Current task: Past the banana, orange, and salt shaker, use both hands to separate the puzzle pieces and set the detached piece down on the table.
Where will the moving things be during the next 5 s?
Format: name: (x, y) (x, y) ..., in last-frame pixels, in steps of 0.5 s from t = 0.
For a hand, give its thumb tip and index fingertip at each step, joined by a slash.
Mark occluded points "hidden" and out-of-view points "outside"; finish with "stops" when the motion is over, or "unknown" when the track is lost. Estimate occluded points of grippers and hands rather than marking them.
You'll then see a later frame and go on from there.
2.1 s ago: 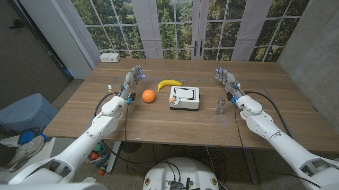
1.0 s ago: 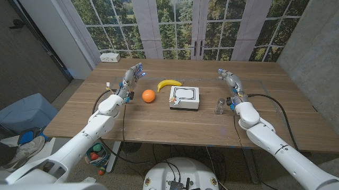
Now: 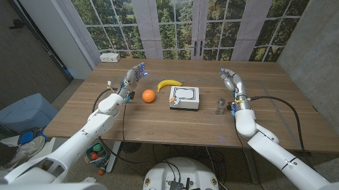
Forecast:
right robot hand: (221, 75)/(221, 69) (219, 76)/(221, 70) (217, 77)/(219, 70) (215, 80)/(216, 73) (210, 83)/(211, 77) (205, 88)/(206, 81) (200, 94)/(201, 85) (196, 98)/(196, 89) (193, 100)/(193, 91) (190, 102)/(190, 94) (188, 104)/(187, 96)

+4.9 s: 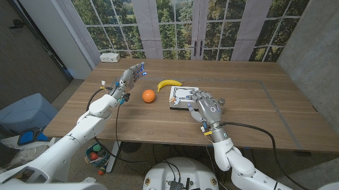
orange patterned puzzle piece: (173, 100) (173, 100) (173, 100) (173, 100) (173, 100) (173, 100) (173, 99) (173, 97) (175, 95) (174, 90) (176, 86)
pale blue puzzle piece: (177, 101) (177, 101) (177, 101) (177, 101) (177, 101) (177, 101) (177, 100) (177, 97) (179, 95) (179, 90) (180, 85)
left robot hand: (136, 79)/(144, 63) (136, 78)/(144, 62) (136, 78)/(144, 62) (136, 78)/(144, 62) (136, 78)/(143, 62) (136, 78)/(143, 62) (136, 78)/(143, 62) (136, 77)/(143, 62) (137, 76)/(144, 60) (139, 75)/(147, 60) (144, 74)/(150, 60)
right robot hand: (188, 104)/(187, 96) (187, 106)/(185, 98) (185, 107)/(182, 99) (183, 107)/(180, 99) (181, 106)/(178, 99) (179, 105)/(177, 98) (177, 101)/(175, 95) (176, 98)/(175, 91) (178, 95)/(177, 87) (178, 90)/(179, 81) (178, 85)/(179, 76)

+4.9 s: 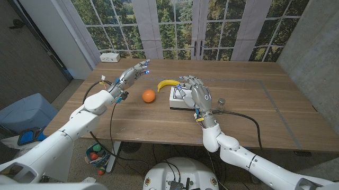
orange patterned puzzle piece: (175, 87) (176, 83) (177, 79) (173, 77) (170, 75) (168, 74) stops
pale blue puzzle piece: (180, 85) (180, 82) (181, 78) (177, 76) (174, 74) (172, 73) (169, 71) (169, 71) (169, 71) (170, 71) (172, 70)
left robot hand: (143, 74)/(150, 60) (147, 73)/(151, 62) (151, 73)/(155, 63) (154, 77)/(156, 65) (156, 77)/(159, 66) (158, 77)/(160, 66) (159, 77)/(162, 66) (163, 77)/(164, 68) (164, 75)/(165, 62) stops
right robot hand: (178, 86)/(179, 77) (179, 82)/(180, 73) (180, 79)/(180, 69) (176, 77)/(178, 67) (173, 75)/(175, 65) (171, 73)/(172, 64) (168, 72)/(170, 63) (167, 72)/(169, 62) (167, 72)/(168, 62) (169, 72)/(170, 62) (172, 71)/(174, 61)

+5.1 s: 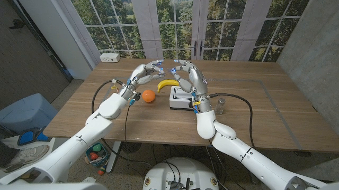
orange patterned puzzle piece: (165, 73) (161, 72) (156, 72) (152, 73) (151, 74) (152, 76) (154, 78) (156, 80) (158, 82) (162, 85) (166, 88)
pale blue puzzle piece: (173, 70) (176, 69) (179, 68) (184, 67) (190, 68) (197, 70) (202, 74) (206, 77) (209, 80) (208, 84) (206, 89)
left robot hand: (165, 75)/(164, 60) (160, 74)/(158, 60) (155, 74)/(153, 60) (151, 74)/(149, 60) (151, 75)/(149, 62) (152, 77)/(150, 64) (153, 79)/(152, 66) (155, 81)/(155, 68) (157, 83)/(157, 71) (159, 84)/(159, 73) (161, 86)/(161, 74)
right robot hand: (172, 71)/(174, 61) (175, 70)/(177, 60) (179, 69)/(182, 59) (183, 68)/(187, 59) (190, 69)/(194, 61) (196, 72)/(200, 65) (202, 76)/(206, 69) (206, 79)/(210, 72) (209, 80)/(213, 75) (210, 82)/(213, 77) (211, 83)/(213, 78)

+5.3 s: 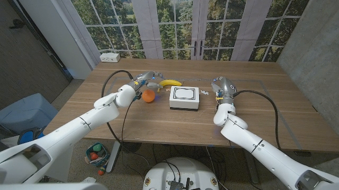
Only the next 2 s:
left robot hand: (162, 87)/(162, 75) (164, 80)/(160, 67) (162, 71)/(156, 60) (153, 62)/(150, 57) (145, 64)/(146, 56)
right robot hand: (212, 84)/(213, 79) (211, 81)/(213, 76) (209, 77)/(209, 74) (210, 73)/(209, 69) (213, 75)/(211, 64)

